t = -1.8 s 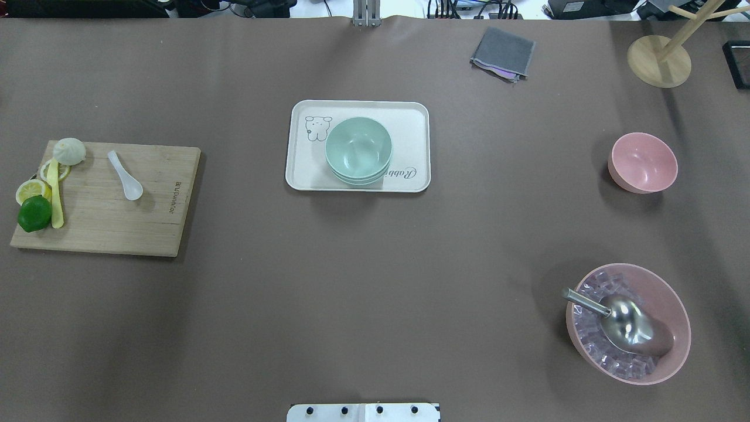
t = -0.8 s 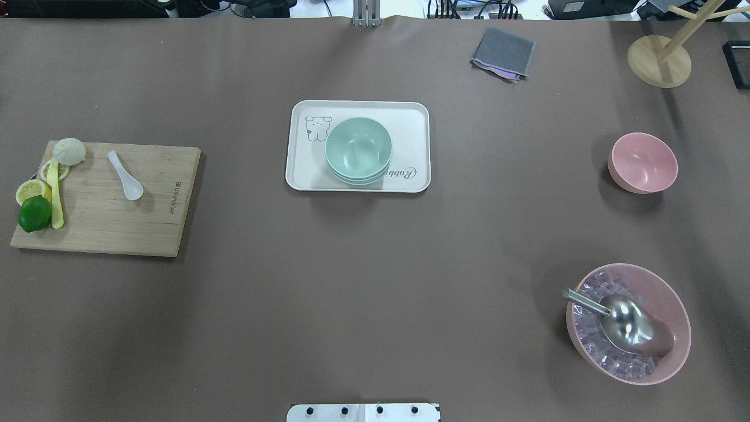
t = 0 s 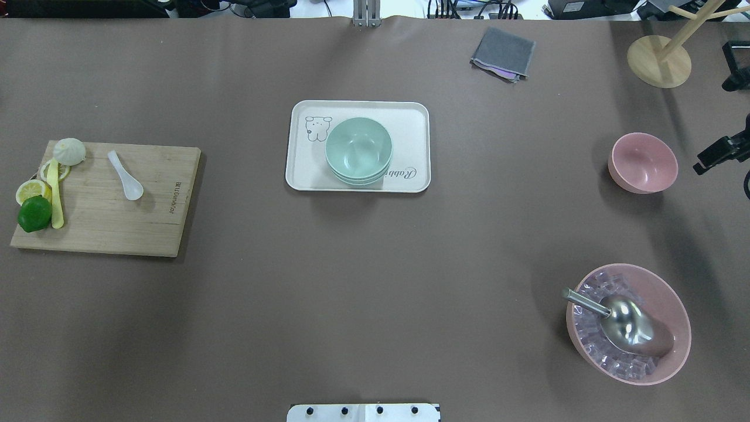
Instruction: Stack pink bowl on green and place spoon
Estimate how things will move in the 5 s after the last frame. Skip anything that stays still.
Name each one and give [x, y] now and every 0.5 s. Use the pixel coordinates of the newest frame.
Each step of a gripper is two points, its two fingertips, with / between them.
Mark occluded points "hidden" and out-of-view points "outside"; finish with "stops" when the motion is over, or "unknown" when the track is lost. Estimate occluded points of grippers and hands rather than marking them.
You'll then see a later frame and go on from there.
small pink bowl: [643, 163] [643, 163] [643, 163] [628, 159] [566, 141] [423, 118] [392, 123] [361, 128] [354, 130] [353, 131] [355, 138]
robot's left gripper: outside outside outside outside outside outside outside outside outside/[44, 175] [74, 172]/[114, 162] [94, 172]/[128, 165]
robot's right gripper: [698, 171]/[736, 159] [656, 169]/[694, 162] [647, 172]/[683, 168] [650, 166]/[657, 166] [588, 150]/[590, 150] [452, 138]/[454, 139] [395, 142]/[397, 143] [383, 148]/[385, 150] [381, 151]/[383, 152] [379, 150]/[382, 152] [368, 142]/[393, 156]

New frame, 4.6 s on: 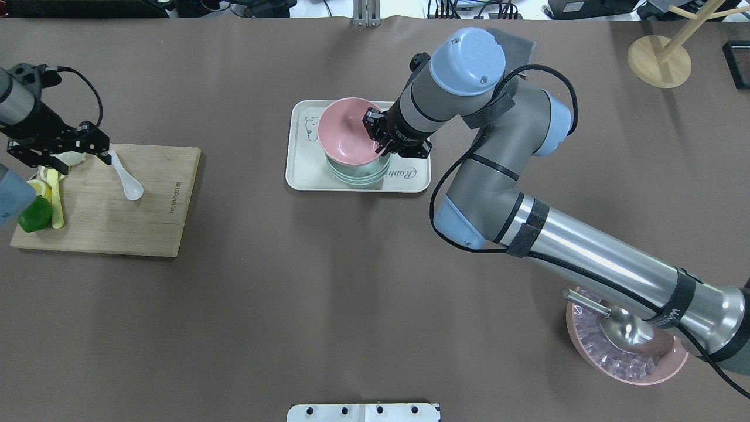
white ceramic spoon: [127, 177] [127, 177] [126, 178] [140, 170] [201, 148] [310, 127] [344, 143] stops
robot's left gripper: [79, 171]/[119, 162] [97, 173]/[128, 166] [111, 178]/[137, 172] [130, 173]/[133, 172] [198, 138]/[201, 137] [302, 121]/[305, 120] [321, 124]/[337, 116] [203, 132]/[243, 115] [20, 152]/[59, 156] outside outside
robot's right gripper: [378, 149]/[383, 152] [366, 139]/[396, 157] [384, 133]/[423, 157] [406, 129]/[445, 154] [486, 114]/[524, 140] [592, 129]/[632, 144] [622, 140]/[662, 151] [657, 138]/[699, 146] outside outside outside

